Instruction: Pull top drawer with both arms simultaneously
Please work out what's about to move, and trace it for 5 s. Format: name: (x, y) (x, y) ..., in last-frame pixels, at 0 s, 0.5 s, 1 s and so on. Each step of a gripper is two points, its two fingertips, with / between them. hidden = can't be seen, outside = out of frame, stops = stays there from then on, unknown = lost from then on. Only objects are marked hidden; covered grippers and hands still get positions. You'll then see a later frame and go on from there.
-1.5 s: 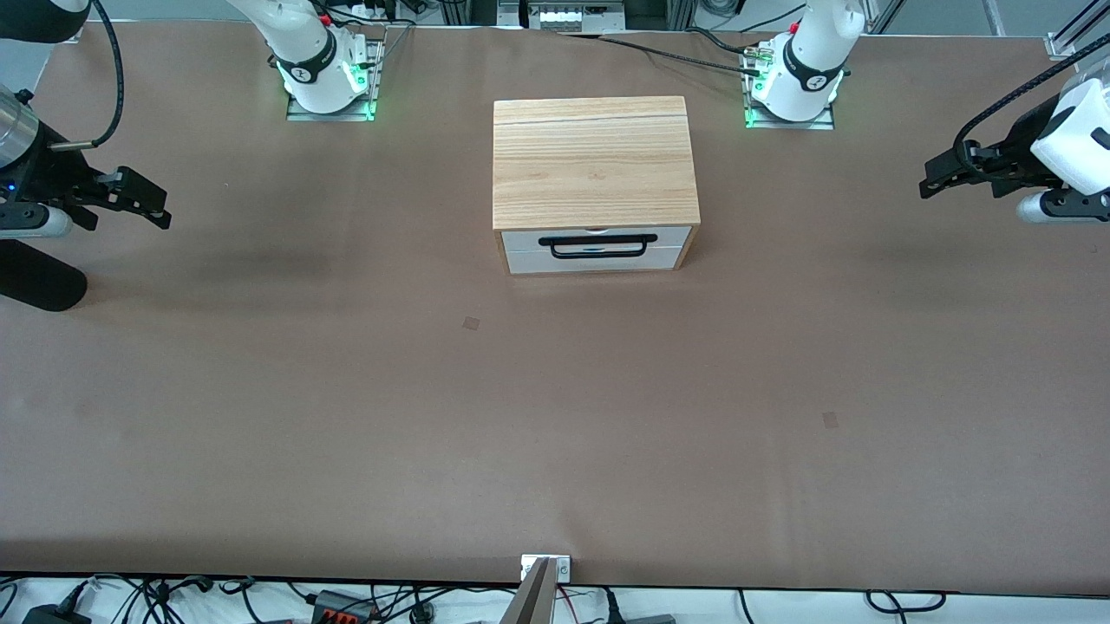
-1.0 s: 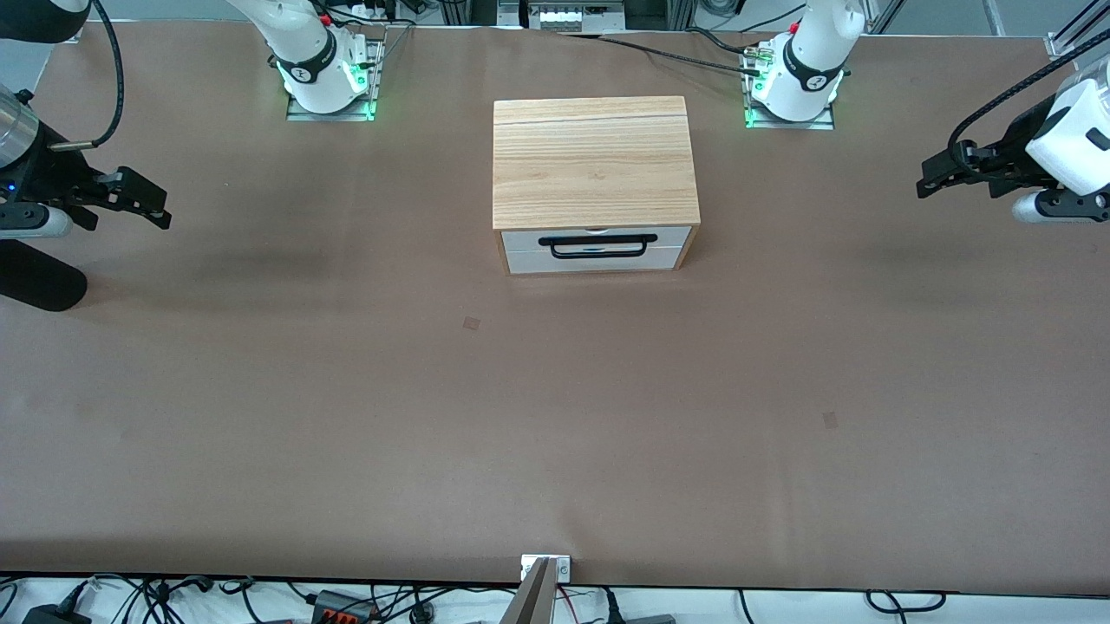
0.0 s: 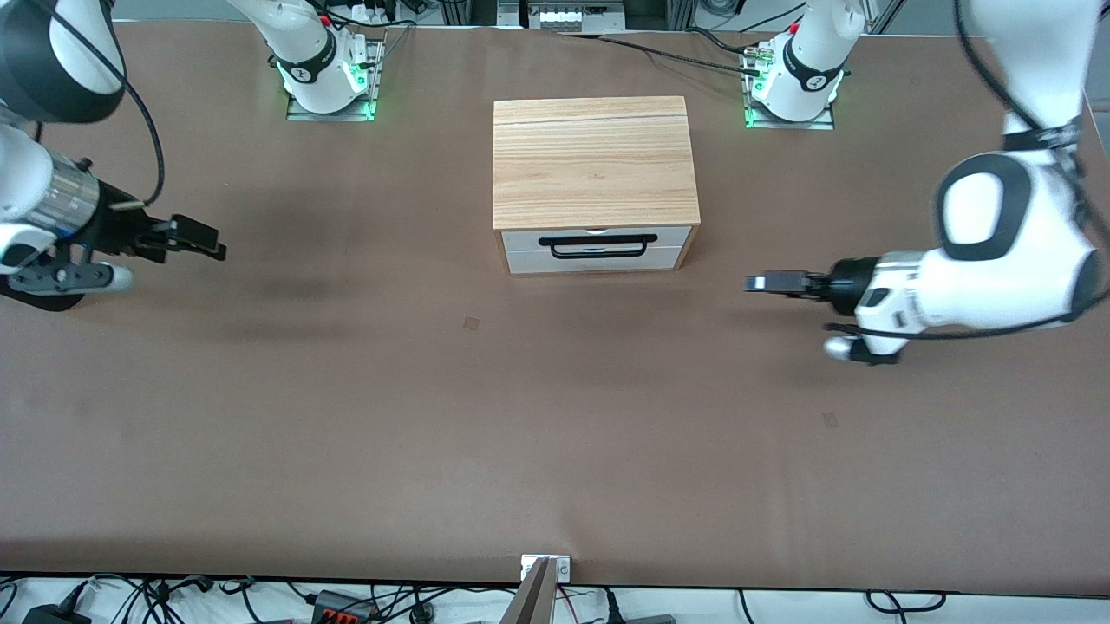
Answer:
robot's left gripper: (747, 283)/(782, 290) (695, 272)/(705, 299) (680, 257)/(673, 281) (666, 247)/(656, 259) (646, 248)/(640, 258) (635, 247)/(632, 253) (632, 250)/(631, 253) (632, 250)/(631, 253) (632, 250)/(631, 253) (632, 252)/(631, 255) (633, 274)/(632, 276)
robot's right gripper: (165, 257)/(220, 254) (293, 276)/(340, 266) (390, 285)/(423, 274) (464, 298)/(479, 283) (522, 281)/(528, 263) (554, 264)/(554, 243) (561, 254)/(562, 235) (566, 250)/(566, 242) (566, 250)/(566, 245) (566, 251)/(566, 246) (567, 269)/(567, 264)

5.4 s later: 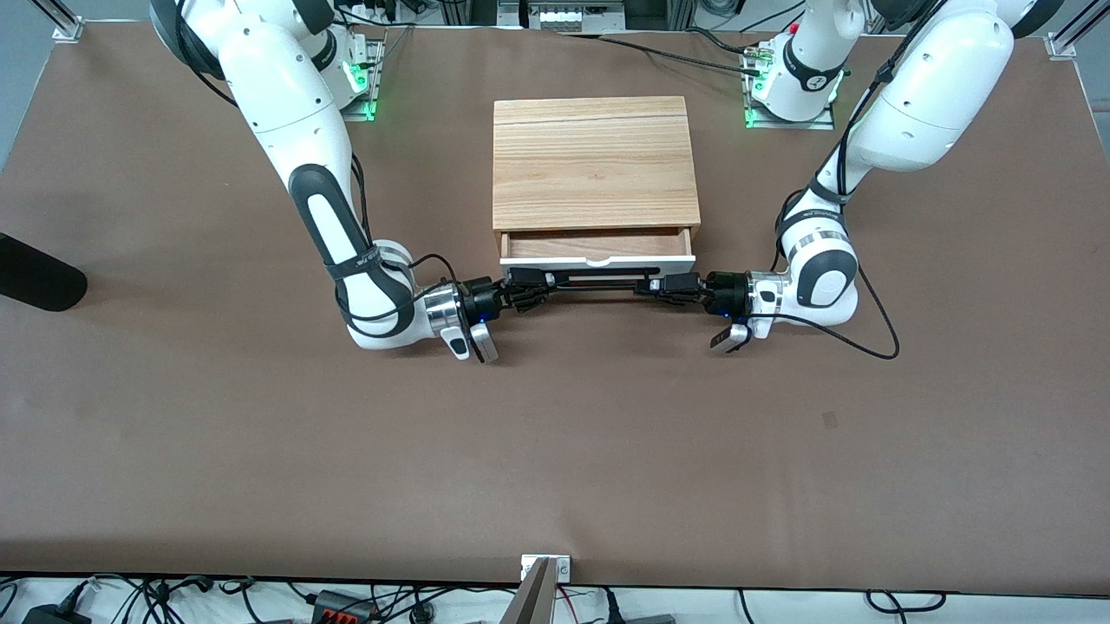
robot's left gripper: (634, 287)/(633, 290) (635, 304)/(634, 308) (646, 317)/(643, 325) (656, 319)/(649, 339) (715, 336)/(725, 359) (841, 311)/(872, 345) (950, 237)/(1001, 267) (928, 200)/(988, 218) (894, 198)/(960, 212) (906, 202)/(971, 214) (938, 205)/(1003, 216)
robot's right gripper: (567, 282)/(567, 278) (567, 298)/(567, 294) (567, 304)/(567, 299) (555, 328)/(556, 307) (545, 349)/(547, 330) (478, 362)/(494, 336) (395, 361)/(423, 336) (324, 336)/(370, 324) (191, 302)/(254, 301) (56, 276)/(129, 284) (53, 263)/(123, 269)

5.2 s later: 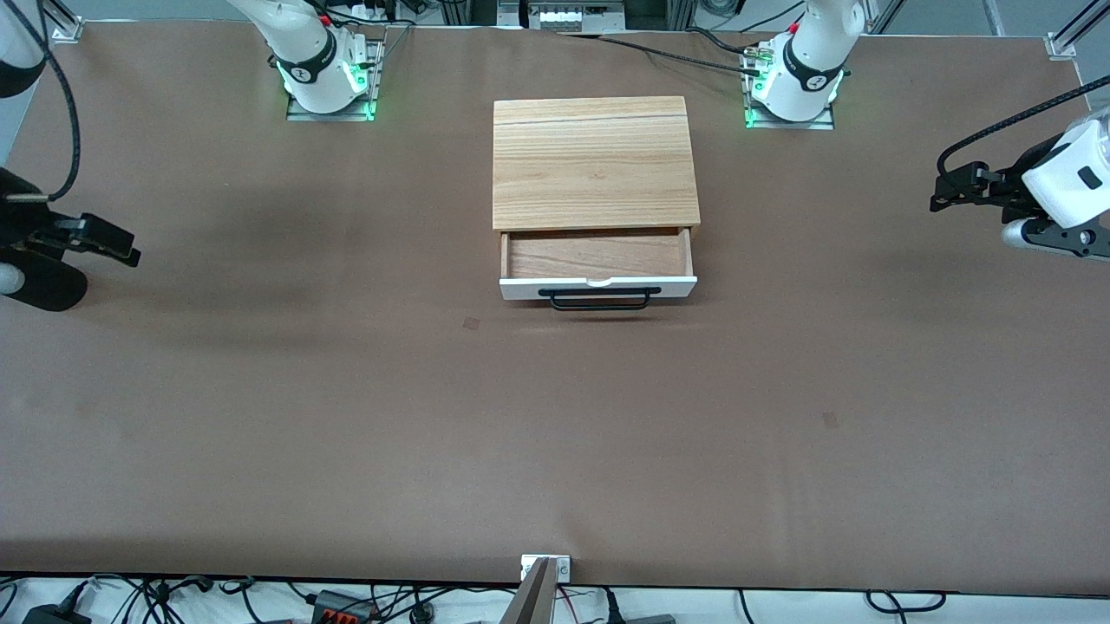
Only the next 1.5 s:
robot's left gripper: (934, 205)/(1000, 216) (937, 205)/(1003, 215) (940, 205)/(1006, 215) (957, 220)/(1023, 207)
robot's right gripper: (66, 253)/(134, 259) (89, 219)/(155, 224) stops

